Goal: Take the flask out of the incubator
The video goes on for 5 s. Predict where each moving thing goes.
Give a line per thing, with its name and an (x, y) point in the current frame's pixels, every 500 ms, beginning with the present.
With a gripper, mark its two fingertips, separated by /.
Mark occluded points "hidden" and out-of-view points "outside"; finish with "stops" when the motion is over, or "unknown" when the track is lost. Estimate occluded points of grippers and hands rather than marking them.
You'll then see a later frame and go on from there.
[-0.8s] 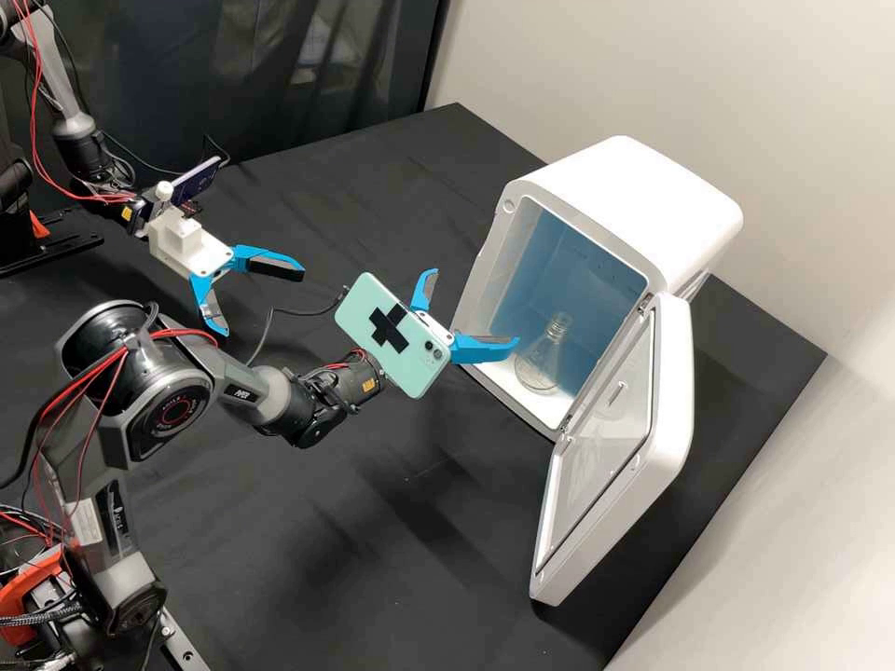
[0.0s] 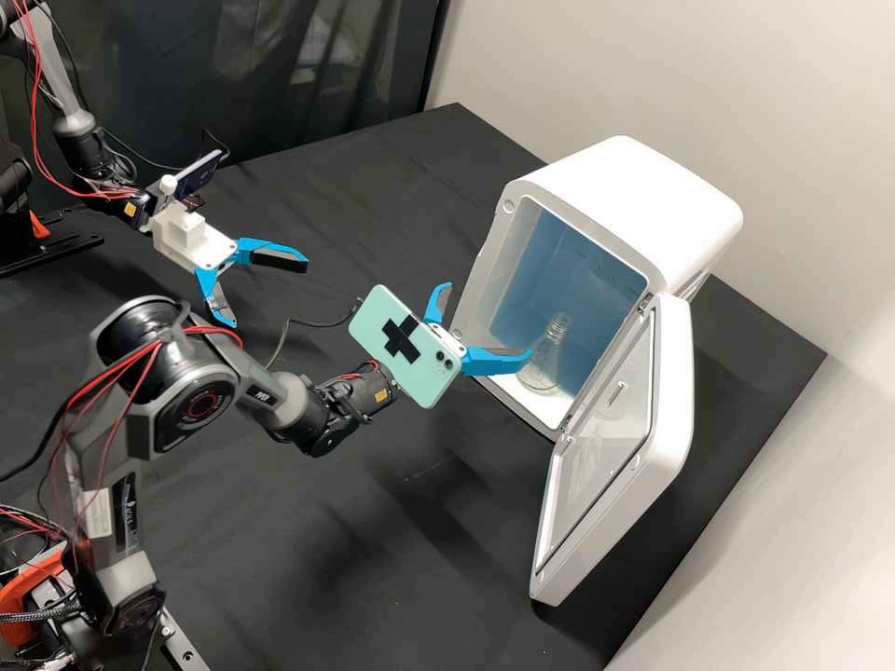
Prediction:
right gripper: (450, 284)/(533, 352) (462, 292)/(540, 358) (473, 300)/(548, 364) (485, 308)/(556, 370) (493, 310)/(563, 369) (506, 312)/(573, 368) (513, 323)/(580, 379) (527, 320)/(592, 374) (535, 318)/(597, 372) (544, 321)/(598, 371) (559, 339)/(595, 373)

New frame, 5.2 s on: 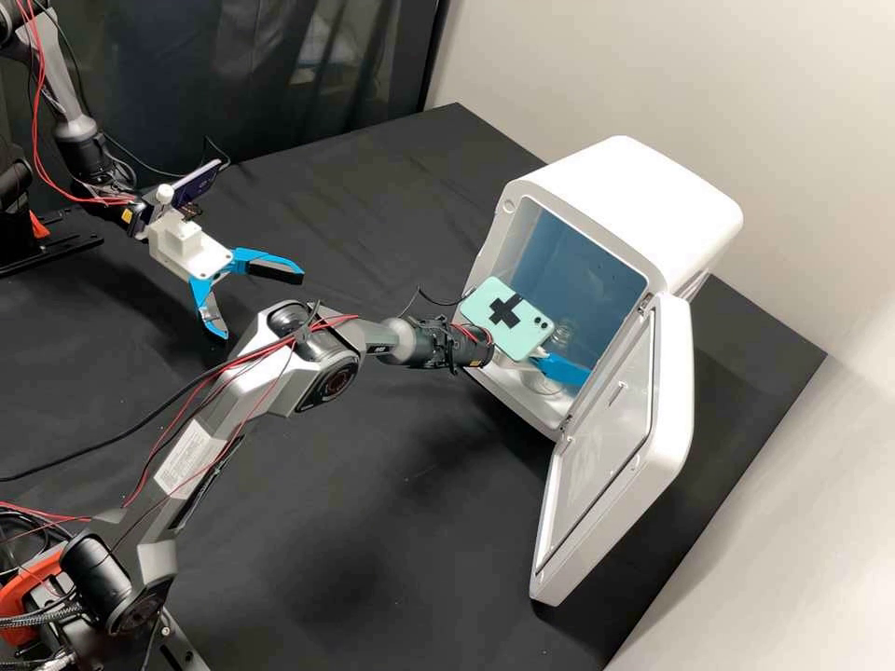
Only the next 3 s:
clear glass conical flask: (550, 362) (555, 366) (559, 371) (555, 371) (549, 371) (525, 363) (487, 413)
right gripper: (568, 349)/(593, 375) (578, 359)/(592, 375) (582, 361)/(593, 375) (577, 359)/(588, 374) (571, 357)/(583, 373) (541, 342)/(556, 363) (504, 383)/(520, 409)

